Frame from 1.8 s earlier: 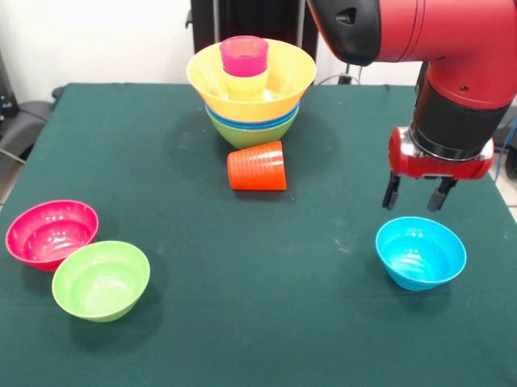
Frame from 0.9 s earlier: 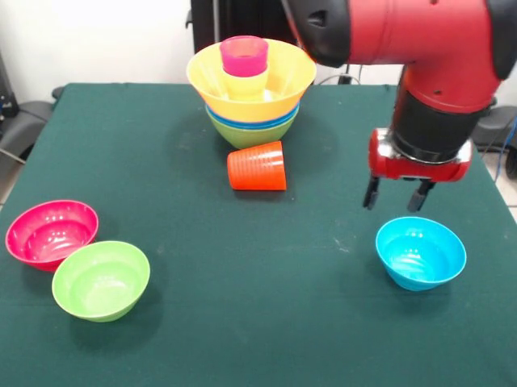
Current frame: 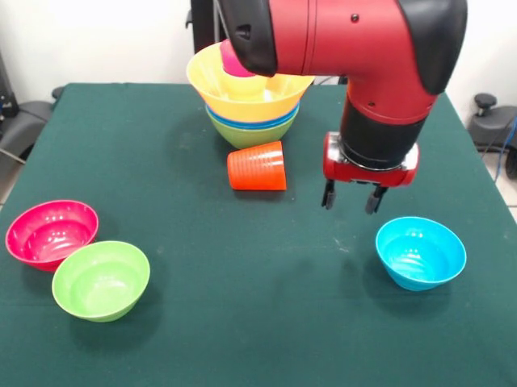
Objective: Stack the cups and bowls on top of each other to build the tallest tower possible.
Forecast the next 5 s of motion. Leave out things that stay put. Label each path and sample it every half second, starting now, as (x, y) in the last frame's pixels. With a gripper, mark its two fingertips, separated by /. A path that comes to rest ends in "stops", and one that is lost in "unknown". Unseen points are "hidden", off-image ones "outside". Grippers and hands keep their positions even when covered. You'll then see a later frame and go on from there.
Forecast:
gripper: (367, 215)/(335, 211) (394, 202)/(360, 199) (436, 194)/(400, 192) (466, 244)/(428, 241) (467, 265)/(432, 263) (468, 270)/(434, 268) (477, 268)/(442, 266) (479, 265)/(444, 262) (485, 261)/(450, 257) (490, 257)/(456, 254) (478, 260)/(445, 257)

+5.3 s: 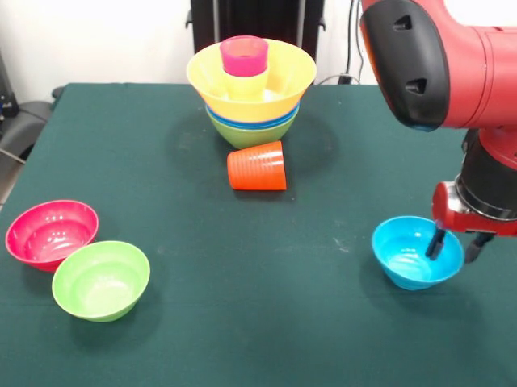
small blue bowl: (418, 252) (404, 251) (402, 243) (403, 207) (397, 157) (385, 98) (353, 46) (338, 19) (315, 11) (290, 11) (288, 15)
gripper: (463, 265)/(439, 262) (447, 263)/(447, 263) (447, 260)/(447, 260) (451, 220)/(451, 220) (446, 158)/(446, 158) (435, 92)/(435, 92) (404, 38)/(404, 38) (388, 2)/(388, 2) outside outside (328, 1)/(328, 1)

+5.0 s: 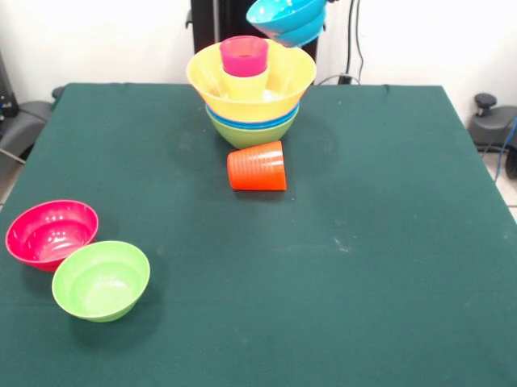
small blue bowl: (288, 15) (280, 25) (265, 26) (267, 24) (262, 13) (253, 6) (247, 7) (239, 8) (236, 20) (247, 99) (211, 197)
gripper: (328, 2)/(328, 2) (319, 13)/(319, 13) (301, 17)/(301, 17) (307, 15)/(307, 15) outside outside outside outside outside (293, 21)/(264, 16) (297, 22)/(269, 17)

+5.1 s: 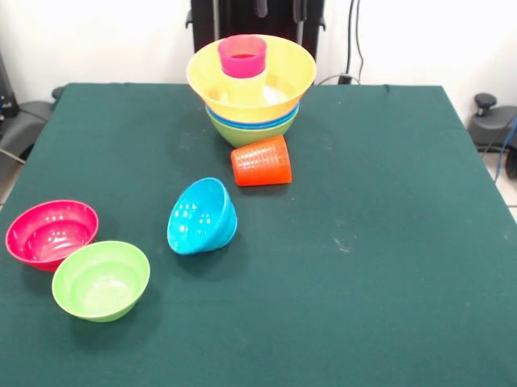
small blue bowl: (202, 217) (225, 222) (225, 214) (224, 218) (227, 219) (227, 219) (227, 219) (227, 219) (225, 218) (223, 217) (219, 217)
gripper: (298, 22)/(269, 18) (331, 46)/(301, 43) (347, 98)/(317, 95) (343, 137)/(313, 133) (337, 159)/(308, 155) (316, 184)/(287, 180) (312, 206)/(282, 202) (300, 220)/(270, 216) (274, 223)/(244, 220) (264, 224)/(235, 221) (272, 226)/(243, 224)

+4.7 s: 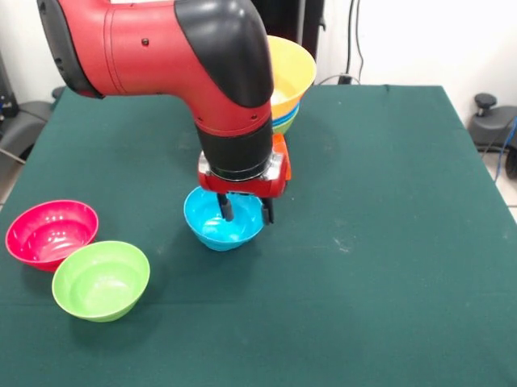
small blue bowl: (225, 216) (215, 218) (221, 218) (221, 211) (225, 188) (235, 109) (237, 38) (237, 0) hidden hidden (243, 0)
gripper: (266, 225)/(237, 222) (276, 227)/(246, 225) (264, 228)/(263, 228) (261, 226)/(260, 226) (265, 180)/(265, 180) (278, 104)/(278, 104) (281, 20)/(281, 20) outside outside outside outside

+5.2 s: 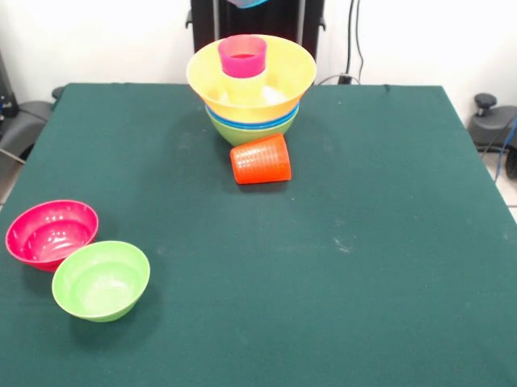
small blue bowl: (243, 0) (243, 0) (243, 0) (242, 4) (241, 19) (237, 27) (235, 28) (236, 28) (244, 29) (258, 27) (286, 57)
pink cup: (242, 60) (242, 60) (242, 60) (242, 60) (242, 60) (240, 57) (240, 56) (241, 57) (246, 59) (254, 58) (267, 76)
yellow cup: (245, 84) (245, 84) (245, 84) (245, 84) (245, 84) (243, 82) (243, 81) (244, 82) (246, 82) (250, 80) (256, 86)
gripper: outside outside outside outside (279, 8)/(279, 8) (274, 21)/(274, 21) (271, 21)/(271, 21) (281, 20)/(264, 18) (295, 20)/(268, 18) (316, 34)/(289, 33) (340, 59)/(312, 59)

